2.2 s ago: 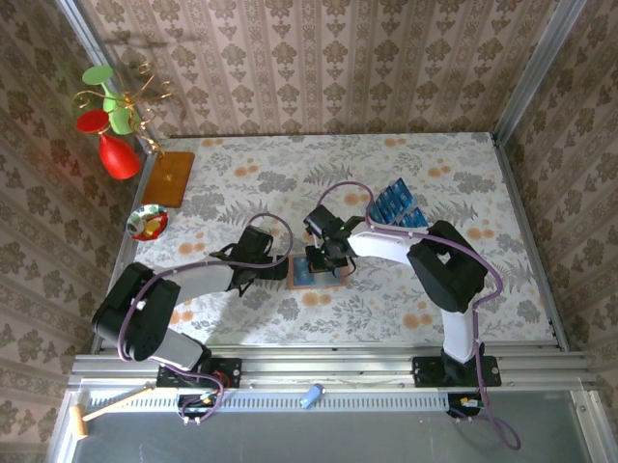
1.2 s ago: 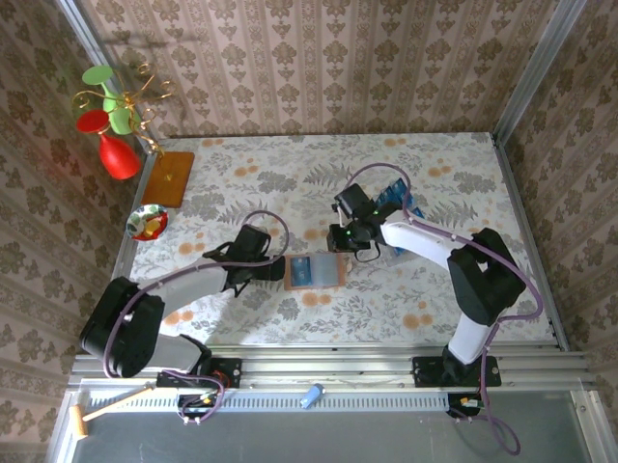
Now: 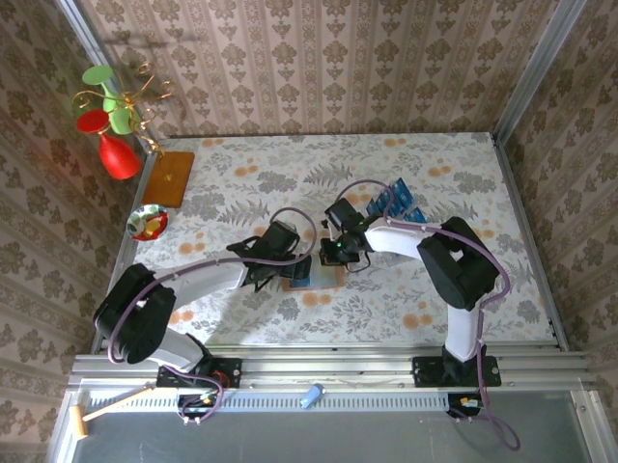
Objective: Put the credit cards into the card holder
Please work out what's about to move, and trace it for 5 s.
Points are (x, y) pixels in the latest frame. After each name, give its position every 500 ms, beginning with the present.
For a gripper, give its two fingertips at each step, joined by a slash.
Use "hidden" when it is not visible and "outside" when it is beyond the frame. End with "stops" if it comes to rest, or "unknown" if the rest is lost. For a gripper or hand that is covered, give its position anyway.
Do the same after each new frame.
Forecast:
robot's left gripper: (270, 256)/(302, 263) (276, 262)/(308, 270) (277, 264)/(308, 272) (277, 263)/(308, 272) (277, 263)/(308, 272) (276, 258)/(308, 266) (244, 257)/(277, 259) (231, 257)/(265, 256) (235, 259)/(269, 259) (246, 253)/(279, 253) (249, 253)/(281, 252)
robot's right gripper: (323, 262)/(324, 262) (322, 262)/(323, 262) (318, 260)/(326, 260) (323, 257)/(333, 258) (318, 258)/(328, 260) (311, 258)/(323, 260) (286, 253)/(303, 256) (276, 265)/(294, 268) (284, 247)/(302, 250) (354, 209)/(371, 210) (384, 224)/(399, 221)

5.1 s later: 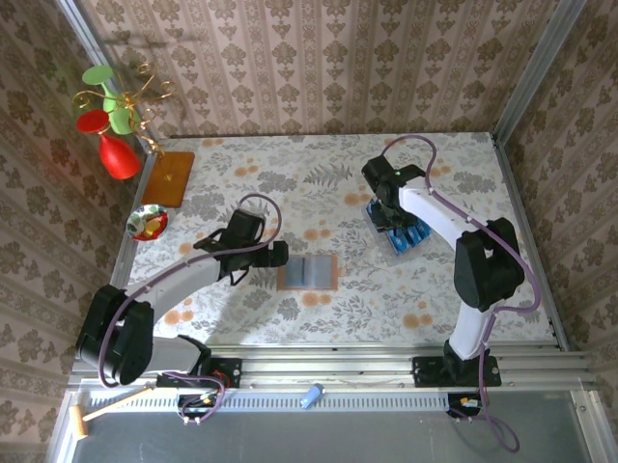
blue credit card: (398, 241) (398, 241) (398, 241) (398, 241) (398, 240) (398, 240) (397, 236) (388, 221) (321, 249) (308, 264) (311, 266)
robot's right gripper: (387, 226)/(401, 224) (392, 235)/(406, 232) (393, 235)/(400, 234) (395, 235)/(401, 234) (395, 234)/(402, 233) (395, 235)/(400, 234) (397, 236)/(398, 236) (388, 217)/(389, 217) (323, 247)/(323, 247) (312, 261)/(313, 261) (315, 264)/(315, 264)

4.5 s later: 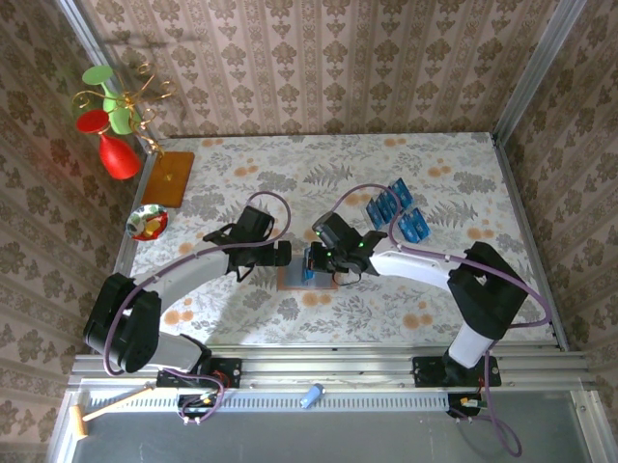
blue credit card: (308, 264) (311, 266) (315, 265) (320, 262) (321, 261) (323, 260) (324, 259) (322, 258) (319, 257) stops
robot's left gripper: (250, 251)/(283, 252) (250, 251)/(283, 253) (250, 252)/(283, 253) (252, 254)/(285, 256) (260, 250)/(292, 255) (266, 254)/(298, 262) (260, 265)/(292, 272) (257, 265)/(290, 272) stops
robot's right gripper: (312, 261)/(313, 261) (315, 264)/(315, 264) (322, 258)/(323, 258) stops

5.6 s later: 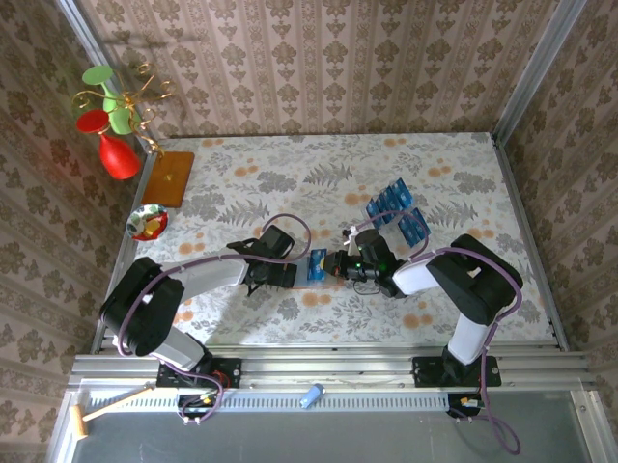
robot's left gripper: (254, 267)/(286, 275) (254, 267)/(286, 275) (254, 268)/(286, 275) (254, 268)/(286, 275) (254, 268)/(286, 275) (254, 268)/(286, 275) (254, 268)/(286, 275) (254, 268)/(286, 275) (254, 268)/(286, 275) (255, 268)/(288, 274) (249, 260)/(282, 263)
robot's right gripper: (321, 264)/(322, 264) (325, 267)/(326, 267) (325, 267)/(325, 267) (322, 268)/(323, 268) (321, 268)/(321, 268) (321, 268)/(321, 268) (321, 270)/(322, 270) (317, 270)/(318, 270) (311, 266)/(319, 268) (313, 262)/(330, 266) (330, 253)/(337, 254)

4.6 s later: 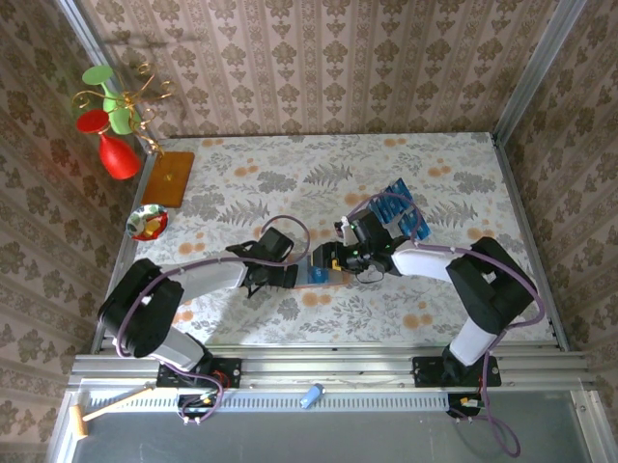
blue credit card: (318, 269) (318, 269) (318, 269) (316, 270) (312, 270) (306, 270) (305, 270) (303, 270) stops
robot's left gripper: (255, 268)/(287, 274) (248, 260)/(281, 263) (243, 269)/(276, 272) (246, 266)/(279, 270) (249, 265)/(281, 269) (249, 265)/(282, 269) (247, 263)/(280, 266) (244, 265)/(276, 267) (246, 265)/(279, 268) (245, 265)/(277, 267) (240, 264)/(273, 265)
robot's right gripper: (313, 261)/(331, 265) (332, 254)/(337, 254) (332, 265)/(334, 265) (328, 266)/(330, 266) (325, 269)/(327, 269) (316, 267)/(318, 267) (315, 267)/(317, 267) (313, 268)/(315, 268) (307, 271)/(309, 271) (306, 271)/(308, 271) (311, 263)/(313, 263)

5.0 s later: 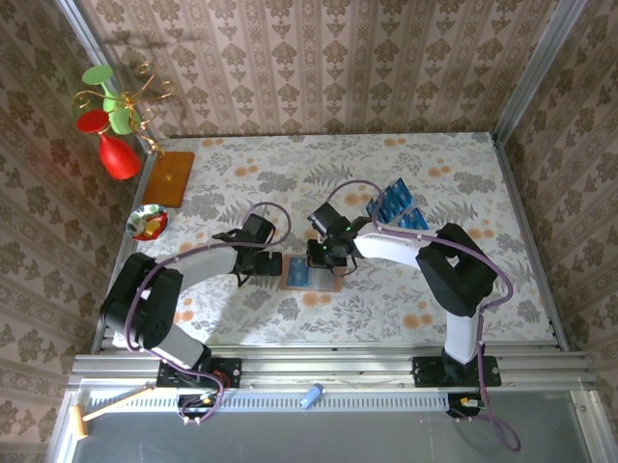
robot's left gripper: (240, 264)/(273, 266) (241, 265)/(274, 266) (242, 265)/(274, 266) (242, 264)/(274, 266) (240, 263)/(273, 264) (238, 268)/(270, 269) (239, 268)/(271, 269) (239, 267)/(271, 268) (244, 253)/(277, 255) (260, 251)/(293, 255) (267, 256)/(300, 262)
robot's right gripper: (311, 263)/(313, 263) (310, 264)/(311, 265) (304, 263)/(305, 263) (304, 259)/(305, 259) (310, 263)/(312, 263) (307, 271)/(309, 271) (303, 269)/(304, 269) (302, 266)/(305, 266) (321, 243)/(328, 244) (322, 258)/(325, 258) (318, 260)/(320, 260)

